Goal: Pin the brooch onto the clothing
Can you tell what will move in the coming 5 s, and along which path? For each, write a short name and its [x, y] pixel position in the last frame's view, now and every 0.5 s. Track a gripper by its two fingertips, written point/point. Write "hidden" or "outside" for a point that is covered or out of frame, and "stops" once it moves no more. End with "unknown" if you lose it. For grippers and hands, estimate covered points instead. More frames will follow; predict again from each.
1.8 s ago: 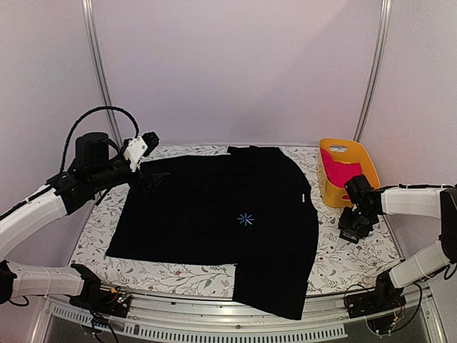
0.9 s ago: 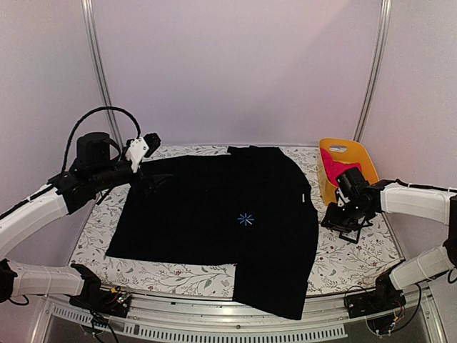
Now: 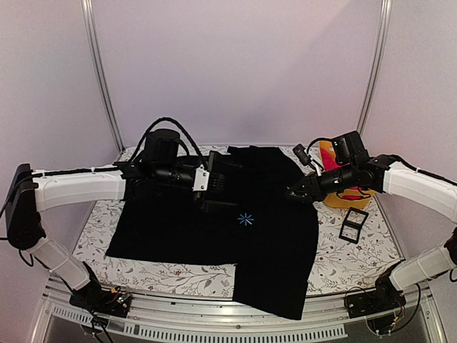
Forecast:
gold brooch: [289, 192] [285, 196] [280, 206] [274, 212] hidden hidden hidden hidden [266, 201] [253, 181] [246, 174]
robot's left gripper: [241, 168]/[235, 205] [271, 178]/[262, 205] [282, 189]/[273, 209] [277, 205]/[270, 219] [272, 209]/[269, 215] [271, 211]/[269, 215] [271, 212]/[269, 215] [270, 213]/[270, 213] [266, 200]/[266, 200] [247, 180]/[247, 180] [236, 170]/[236, 170]
robot's right gripper: [286, 195]/[290, 192] [284, 202]/[285, 196] [281, 208]/[282, 202] [273, 218]/[274, 212] [269, 220]/[269, 213] [268, 219]/[268, 213] [267, 219]/[268, 213] [267, 221]/[268, 209] [276, 201]/[282, 177] [278, 189]/[279, 175] [261, 185]/[260, 170]

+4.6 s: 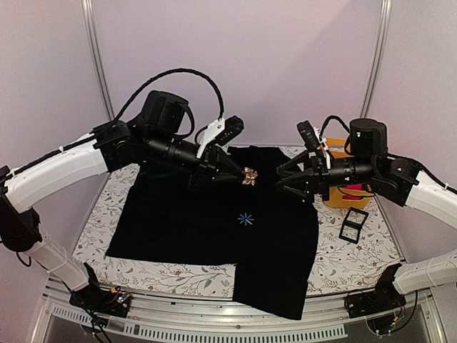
gold brooch: [249, 177] [245, 173] [242, 170] [238, 167] [237, 167] [235, 167] [235, 167] [236, 167] [238, 167] [239, 164] [240, 164]
robot's left gripper: [243, 176]/[243, 176] [234, 168]/[234, 168] [233, 167]/[233, 167] [233, 167]/[233, 167] [233, 168]/[233, 168] [225, 162]/[225, 178] [224, 163]/[225, 187] [232, 155]/[233, 171] [237, 158]/[238, 169] [236, 159]/[238, 171] [238, 161]/[239, 167]
robot's right gripper: [276, 187]/[276, 173] [256, 182]/[254, 167] [241, 174]/[241, 167] [238, 172]/[238, 172] stops

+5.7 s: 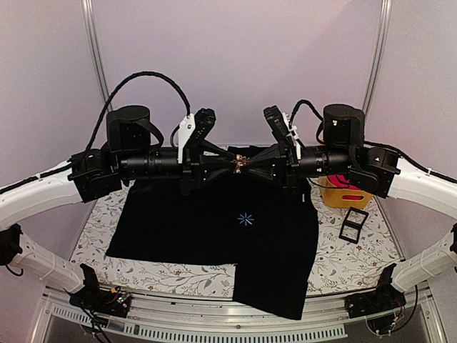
gold brooch: [241, 163] [241, 164] [246, 151] [251, 136] [248, 141] [249, 144] [250, 146] [242, 153] [240, 164] [241, 164] [243, 158]
robot's left gripper: [233, 156]/[235, 164] [228, 152]/[232, 163] [220, 157]/[223, 171] [220, 143]/[225, 166] [231, 127]/[235, 142] [241, 140]/[242, 140] [242, 143]/[242, 143] [236, 147]/[236, 147] [237, 162]/[237, 162] [238, 163]/[238, 163] [229, 141]/[238, 169]
robot's right gripper: [240, 170]/[240, 170] [242, 170]/[242, 170] [247, 158]/[247, 158] [252, 141]/[252, 141] [247, 148]/[247, 148] [247, 150]/[247, 150] [247, 157]/[246, 147] [254, 156]/[256, 139] [246, 169]/[246, 162] [246, 169]/[246, 169] [244, 173]/[244, 173]

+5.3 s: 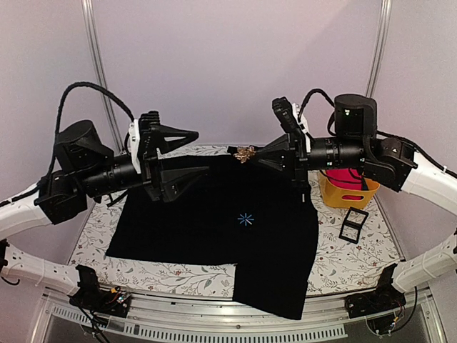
gold brooch: [245, 154] [252, 137] [253, 129] [254, 132] [252, 136] [239, 152] [235, 177] [234, 178] [233, 177] [232, 177] [235, 171]
robot's left gripper: [199, 136]/[209, 169] [227, 153]/[233, 171] [245, 137]/[249, 145] [249, 135]/[250, 139] [249, 139]/[249, 139] [233, 168]/[233, 168] [224, 177]/[224, 177] [225, 180]/[225, 180] [224, 178]/[224, 178] [226, 179]/[226, 179] [203, 157]/[215, 182]
robot's right gripper: [250, 159]/[250, 159] [257, 135]/[257, 135] [255, 136]/[255, 136] [255, 139]/[255, 139] [256, 160]/[257, 137] [263, 147]/[266, 129] [249, 175]/[251, 157] [240, 179]/[240, 167] [236, 177]/[236, 173] [236, 176]/[236, 176] [239, 171]/[239, 171]

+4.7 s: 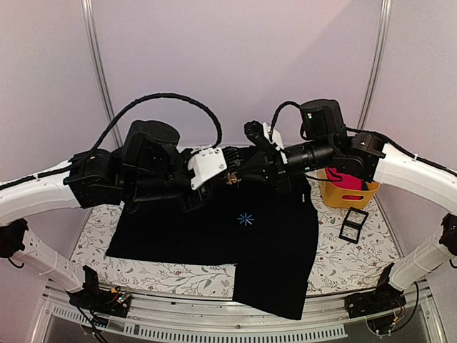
gold brooch: [232, 178] [236, 168] [238, 157] [239, 156] [239, 155] [235, 169] [230, 184] [227, 186] [224, 190] [231, 196] [247, 203]
robot's left gripper: [225, 176]/[226, 181] [196, 147]/[206, 165] [220, 150]/[227, 169] [232, 156]/[235, 163] [233, 157]/[233, 157] [226, 167]/[226, 167] [224, 187]/[224, 187] [222, 190]/[222, 190] [220, 194]/[220, 194] [227, 200]/[227, 200] [243, 203]/[243, 203]
robot's right gripper: [236, 175]/[236, 175] [243, 166]/[243, 166] [246, 151]/[246, 151] [246, 151]/[246, 151] [246, 154]/[246, 154] [264, 147]/[271, 141] [281, 204]/[290, 203] [272, 220]/[283, 219] [271, 230]/[282, 226] [275, 229]/[275, 229] [276, 229]/[276, 229]

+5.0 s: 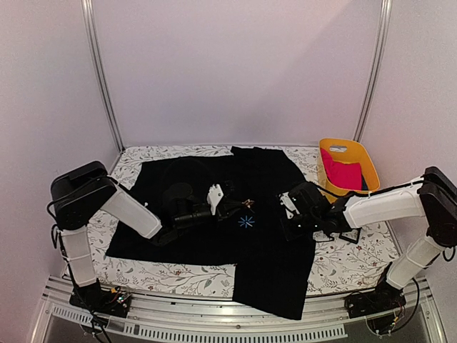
gold brooch: [248, 203] [260, 210] [260, 214] [261, 219] [260, 219] [259, 219] [257, 214] [256, 210] [259, 213] [260, 214] [258, 217]
robot's left gripper: [243, 205]/[243, 205] [256, 212]/[256, 212] [256, 215]/[256, 215] [256, 220]/[256, 220] [256, 220]/[256, 220] [255, 221]/[255, 221] [251, 215]/[251, 215] [252, 211]/[252, 211] [254, 213]/[254, 213] [254, 215]/[254, 215] [254, 217]/[254, 217]
robot's right gripper: [277, 229]/[277, 229] [271, 227]/[271, 227] [274, 225]/[274, 225] [276, 222]/[276, 222] [276, 224]/[276, 223] [275, 224]/[281, 218] [273, 239]/[275, 227] [269, 237]/[271, 225] [270, 234]/[270, 234] stops

